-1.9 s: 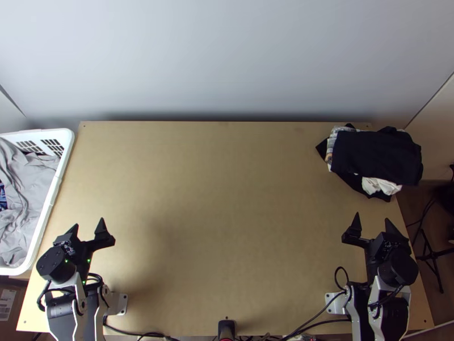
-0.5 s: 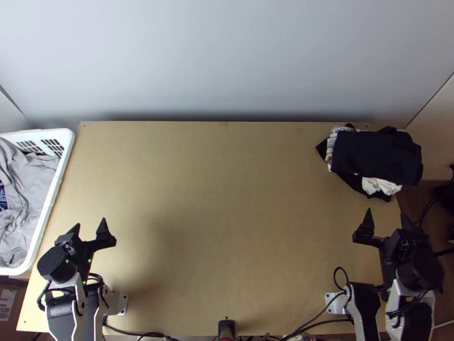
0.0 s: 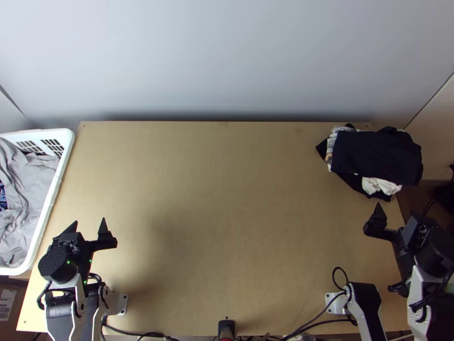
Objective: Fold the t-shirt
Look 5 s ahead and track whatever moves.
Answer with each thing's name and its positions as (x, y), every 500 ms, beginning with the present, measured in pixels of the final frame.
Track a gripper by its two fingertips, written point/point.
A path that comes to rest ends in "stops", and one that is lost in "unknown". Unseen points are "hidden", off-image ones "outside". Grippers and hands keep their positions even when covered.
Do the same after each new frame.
light grey t-shirt: (21, 199) (21, 199) (21, 199) (21, 199) (21, 199) (21, 199) (21, 199) (21, 199) (20, 198) (18, 198) (11, 188)
robot's left gripper: (77, 221)/(106, 219) (61, 215)/(89, 207) (18, 198)/(47, 183) outside/(15, 180) outside/(3, 198) outside/(3, 212) outside/(5, 214) outside/(1, 217) outside outside outside
robot's right gripper: (374, 202)/(411, 209) (374, 198)/(408, 207) (357, 202)/(393, 201) (356, 202)/(392, 200) (358, 200)/(394, 198) (356, 209)/(391, 205) (353, 220)/(387, 215) (354, 223)/(388, 218) (355, 220)/(389, 215) (354, 216)/(390, 209) (357, 217)/(394, 208)

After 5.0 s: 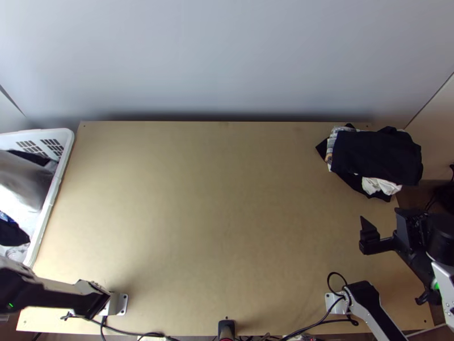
light grey t-shirt: (11, 188) (21, 169) (131, 165) (183, 205) (198, 221) (211, 226) (216, 227) stops
robot's left gripper: outside outside (98, 81)/(98, 81) (203, 145)/(203, 145) (267, 207)/(267, 207) (283, 223)/(293, 236) (250, 190)/(269, 208) (189, 176)/(209, 186) (176, 190)/(196, 197) (174, 195)/(194, 203) (179, 212)/(197, 224)
robot's right gripper: (357, 217)/(394, 208) (360, 219)/(398, 210) (361, 221)/(399, 213) (362, 226)/(399, 219) (363, 227)/(401, 221) (360, 225)/(397, 219) (336, 222)/(368, 209) (293, 235)/(312, 213) (279, 246)/(293, 225) (284, 237)/(287, 232) (287, 227)/(288, 227)

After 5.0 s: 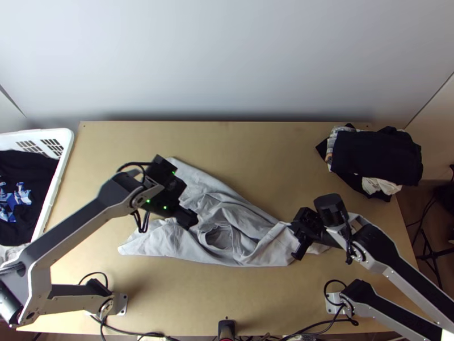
light grey t-shirt: (215, 227) (215, 226) (215, 225) (214, 217) (214, 187) (192, 154) (181, 145) (196, 129) (209, 100) (208, 110) (209, 136)
robot's left gripper: (179, 212)/(197, 224) (183, 218)/(196, 228) (194, 221)/(194, 221) (185, 184)/(185, 184) (138, 121)/(138, 121) (61, 67)/(61, 67) outside (13, 37)/(13, 37) (31, 6)/(31, 6) (40, 32)/(40, 32) (45, 82)/(45, 82)
robot's right gripper: (287, 227)/(288, 227) (292, 222)/(292, 222) (296, 221)/(296, 221) (304, 199)/(305, 199) (324, 158)/(324, 158) (355, 111)/(356, 110) (383, 82)/(384, 82) (379, 67)/(380, 67) (385, 31)/(386, 31) (372, 47)/(373, 47) (375, 89)/(375, 89)

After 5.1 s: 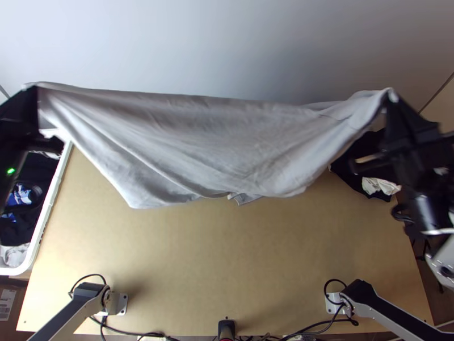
light grey t-shirt: (209, 141) (228, 153) (236, 195) (243, 218) (238, 214) (233, 209) (230, 206) stops
robot's left gripper: (36, 83)/(36, 83) outside outside (61, 193)/(61, 193) (110, 182)/(110, 182) (130, 154)/(130, 154) (139, 138)/(139, 138) (145, 136)/(145, 136) (144, 139)/(144, 139) (143, 146)/(143, 146) (149, 166)/(149, 166)
robot's right gripper: (387, 87)/(388, 87) outside outside (404, 145)/(404, 144) (330, 135)/(330, 135) (314, 110)/(314, 110) (304, 107)/(304, 107) (292, 116)/(292, 116) (289, 123)/(289, 122) (291, 129)/(291, 129) (289, 142)/(289, 142)

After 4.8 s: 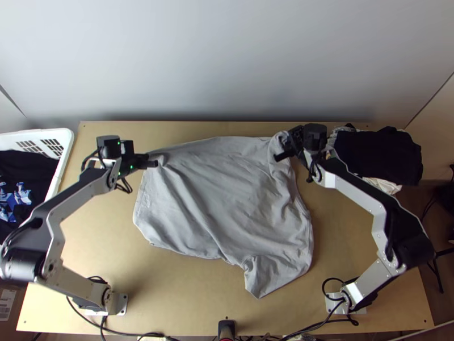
light grey t-shirt: (228, 205) (230, 211) (232, 218) (232, 218) (232, 218) (232, 218) (231, 217) (227, 205) (220, 185) (213, 166) (202, 154)
robot's left gripper: (148, 156)/(148, 156) (151, 187)/(151, 187) (150, 207)/(155, 208) (140, 184)/(159, 186) (149, 173)/(164, 172) (152, 176)/(164, 176) (157, 174)/(157, 174) (142, 142)/(142, 142) (120, 103)/(120, 103) (105, 97)/(105, 97) (47, 71)/(47, 71)
robot's right gripper: (288, 136)/(289, 136) (294, 154)/(294, 154) (305, 171)/(306, 171) (308, 173)/(309, 173) (308, 171)/(309, 171) (309, 169)/(309, 169) (310, 168)/(310, 168) (311, 148)/(312, 148) (311, 114)/(312, 114) (320, 97)/(320, 97) (351, 87)/(352, 87)

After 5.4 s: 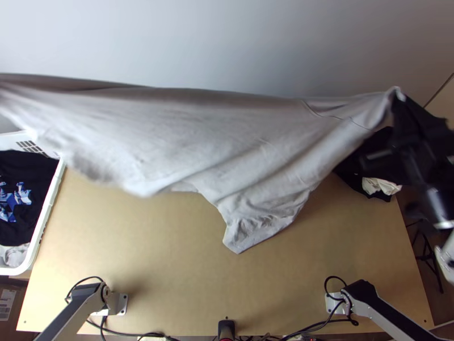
light grey t-shirt: (193, 146) (199, 189) (205, 201) (212, 190) (216, 185) (217, 186) (218, 184) (219, 178) (219, 178) (219, 182) (219, 186)
robot's left gripper: outside outside (11, 129)/(11, 129) (69, 117)/(69, 117) (101, 116)/(101, 116) (116, 116)/(116, 116) (126, 111)/(126, 111) (134, 105)/(134, 105) (137, 109)/(137, 109) (135, 117)/(135, 117) (134, 131)/(134, 131)
robot's right gripper: (395, 88)/(396, 88) outside (408, 132)/(408, 132) (340, 117)/(341, 116) (317, 98)/(317, 98) (303, 102)/(303, 102) (296, 101)/(296, 101) (293, 98)/(294, 97) (291, 103)/(292, 103) (292, 113)/(292, 113) (295, 128)/(296, 128)

